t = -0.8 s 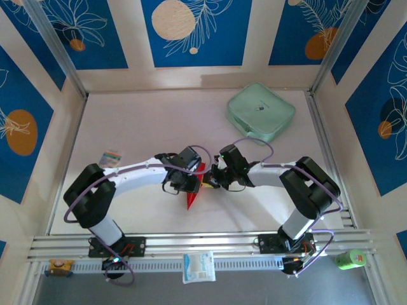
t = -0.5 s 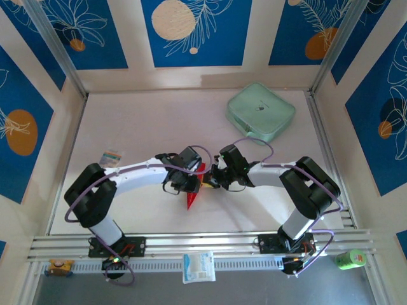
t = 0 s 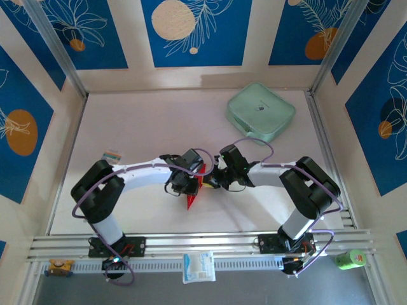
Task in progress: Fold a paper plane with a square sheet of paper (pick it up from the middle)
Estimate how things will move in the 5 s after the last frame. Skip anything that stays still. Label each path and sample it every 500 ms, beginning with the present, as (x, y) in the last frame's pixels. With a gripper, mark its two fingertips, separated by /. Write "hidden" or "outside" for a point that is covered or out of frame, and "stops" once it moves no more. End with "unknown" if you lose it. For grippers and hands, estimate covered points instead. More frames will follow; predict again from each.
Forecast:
red paper plane: (195, 184) (193, 181) (192, 178) (190, 175) stops
robot's left gripper: (190, 192)/(194, 193) (193, 193)/(194, 193) (190, 184)/(191, 184) (186, 183)/(188, 184) (186, 184)/(189, 184) (185, 184)/(190, 185) (184, 184)/(192, 184) (185, 184)/(193, 184) (185, 182)/(195, 181) (165, 160)/(182, 159) (111, 157)/(135, 157)
robot's right gripper: (203, 182)/(203, 182) (203, 182)/(203, 182) (215, 176)/(219, 178) (222, 179)/(225, 182) (221, 179)/(225, 182) (221, 180)/(224, 183) (222, 180)/(226, 182) (224, 179)/(228, 182) (236, 176)/(240, 179) (253, 159)/(264, 162) (258, 153)/(277, 153)

